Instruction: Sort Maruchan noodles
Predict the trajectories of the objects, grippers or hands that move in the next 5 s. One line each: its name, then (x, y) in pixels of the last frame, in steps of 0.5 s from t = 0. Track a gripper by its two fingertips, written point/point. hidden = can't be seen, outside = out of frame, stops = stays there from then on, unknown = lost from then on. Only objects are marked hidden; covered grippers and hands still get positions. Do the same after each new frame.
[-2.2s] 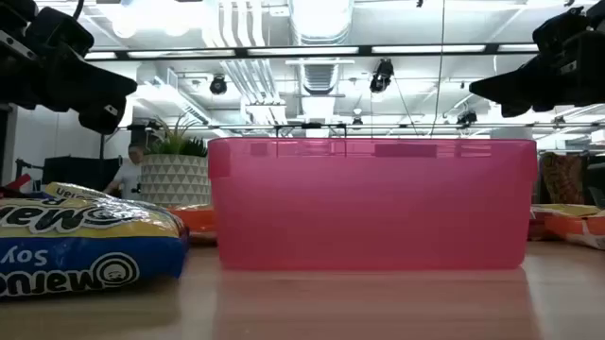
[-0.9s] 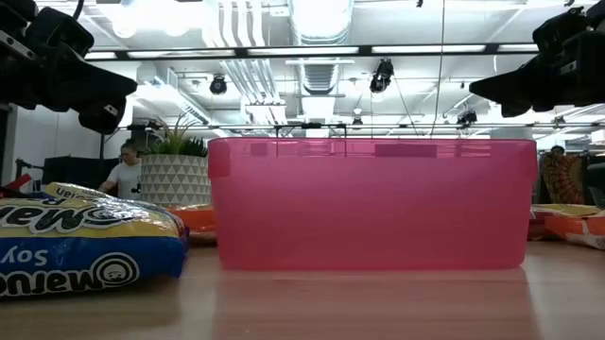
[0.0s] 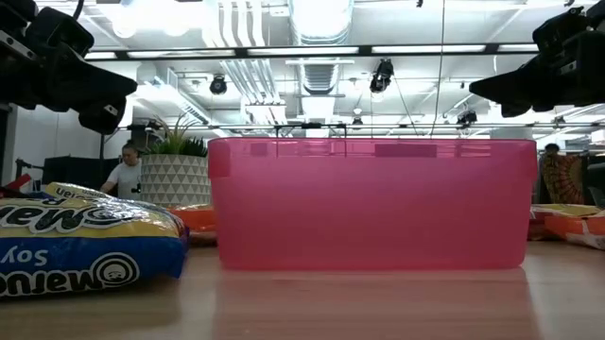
robot's left gripper: (135, 89)/(135, 89) (135, 89)/(135, 89) (135, 89)/(135, 89) (138, 44)/(138, 44) outside outside (219, 20)/(219, 20) (197, 129)/(204, 123) (200, 150)/(221, 138) (198, 151)/(219, 136) (207, 188)/(229, 175)
robot's right gripper: (470, 105)/(470, 105) (470, 105)/(470, 105) (470, 104)/(470, 104) (469, 103)/(469, 103) (467, 55)/(467, 55) (455, 8)/(455, 8) (448, 44)/(448, 45) (472, 65)/(472, 65) (471, 71)/(471, 71) (453, 48)/(453, 48) (453, 84)/(453, 84)

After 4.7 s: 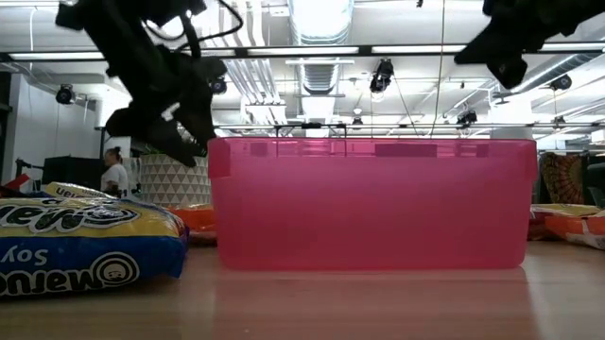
blue and yellow noodle packet: hidden hidden hidden hidden hidden hidden (290, 147) (302, 131) (303, 130) (310, 120) (284, 123)
robot's left gripper: (196, 166)/(216, 156) (211, 198)/(232, 187) (218, 215)/(241, 206) (225, 226)/(246, 219) (243, 208)/(245, 207) (269, 144)/(269, 144) (289, 119)/(289, 119) (296, 106)/(297, 106) (297, 105)/(297, 105) (302, 84)/(302, 84) (275, 90)/(275, 90)
robot's right gripper: (453, 67)/(453, 67) (448, 75)/(448, 75) (448, 77)/(448, 77) (439, 79)/(439, 79) (411, 79)/(411, 79) (382, 83)/(382, 84) (350, 88)/(347, 96) (327, 94)/(315, 112) (313, 94)/(296, 116) (329, 54)/(323, 68) (391, 6)/(384, 26)

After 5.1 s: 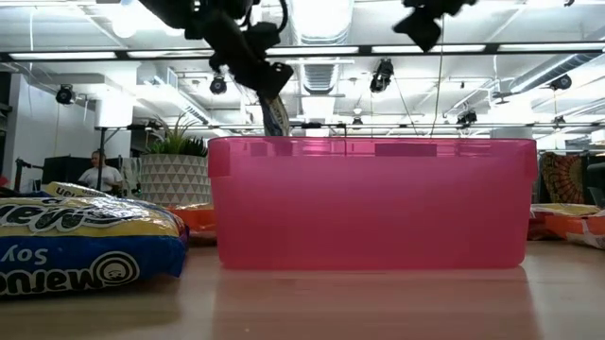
blue and yellow noodle packet: (277, 125) (273, 131) (283, 157) hidden hidden hidden hidden hidden hidden hidden hidden
robot's left gripper: (271, 95)/(271, 95) (267, 103)/(267, 103) (281, 125)/(281, 125) (286, 138)/(287, 138) (284, 131)/(285, 131) (299, 154)/(300, 155) (306, 160)/(308, 161) (310, 146)/(322, 151) (313, 97)/(322, 104) (293, 104)/(297, 111) (274, 81)/(278, 86)
robot's right gripper: (406, 6)/(397, 28) (436, 31)/(424, 52) (446, 46)/(432, 64) (446, 45)/(432, 64) (445, 46)/(432, 65) (445, 46)/(432, 65) (445, 47)/(432, 66) (445, 46)/(433, 67) (448, 51)/(437, 74) (444, 74)/(440, 97) (412, 82)/(415, 105)

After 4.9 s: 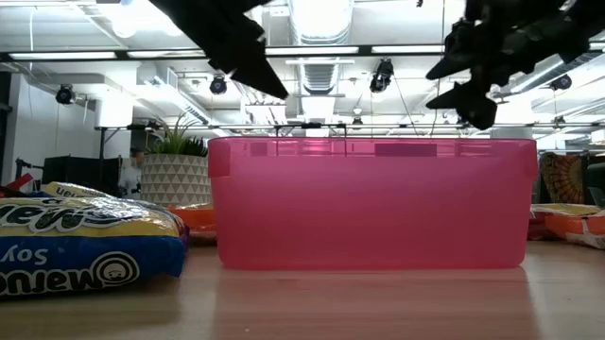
robot's left gripper: (279, 89)/(284, 92) (257, 81)/(261, 87) (227, 74)/(232, 78) (227, 74)/(232, 78) (227, 73)/(232, 77) (228, 72)/(232, 76) (228, 71)/(233, 75) (228, 70)/(233, 73) (229, 68)/(234, 71) (229, 68)/(234, 71) (231, 66)/(238, 62)
robot's right gripper: (426, 78)/(426, 102) (368, 92)/(375, 111) (330, 143)/(344, 155) (325, 196)/(342, 198) (324, 213)/(335, 213) (324, 188)/(325, 188) (340, 113)/(340, 113) (428, 99)/(428, 99) (440, 157)/(440, 156) (432, 179)/(438, 174) (409, 136)/(417, 135)

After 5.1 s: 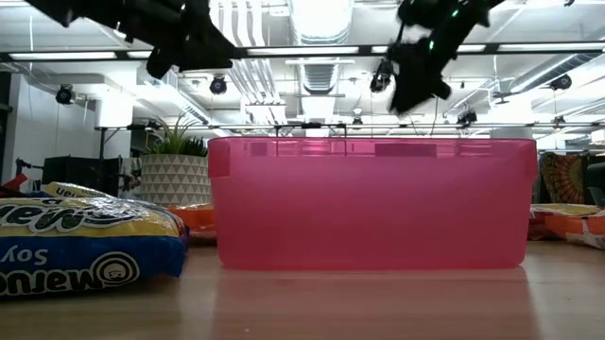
robot's left gripper: (232, 65)/(239, 58) (226, 86)/(228, 75) (231, 119)/(229, 110) (229, 156)/(230, 155) (242, 130)/(241, 131) (247, 113)/(243, 109) (241, 123)/(239, 117) (232, 172)/(231, 173) (229, 194)/(228, 192) (225, 207)/(224, 206) (229, 194)/(231, 194)
robot's right gripper: (389, 108)/(395, 111) (405, 32)/(404, 35) (438, 38)/(438, 38) (422, 44)/(422, 44) (422, 45)/(422, 45) (418, 56)/(418, 56) (420, 61)/(420, 61) (427, 81)/(427, 81) (427, 80)/(427, 80) (425, 76)/(425, 76) (422, 64)/(422, 64)

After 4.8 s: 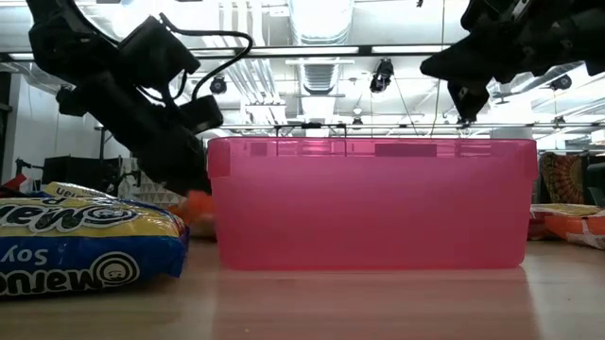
orange noodle packet: (219, 217) (217, 218) (215, 218) (215, 218) (217, 216) (224, 202) (238, 172) (245, 162) (255, 153) (297, 111) (339, 70)
robot's left gripper: (226, 211)/(227, 212) (237, 180)/(237, 180) (231, 180)/(224, 186) (228, 199)/(223, 209) (240, 219)/(237, 227) (242, 190)/(242, 190) (254, 152)/(254, 152) (260, 143)/(260, 143) (265, 134)/(265, 134) (269, 124)/(269, 124) (250, 72)/(250, 71)
robot's right gripper: (422, 65)/(422, 65) (422, 64)/(422, 64) (422, 65)/(422, 65) (423, 66)/(423, 66) (423, 66)/(423, 66) (412, 44)/(412, 44) (383, 48)/(382, 52) (328, 104)/(329, 106) (289, 159)/(292, 153) (288, 149)/(288, 148) (324, 109)/(324, 110)

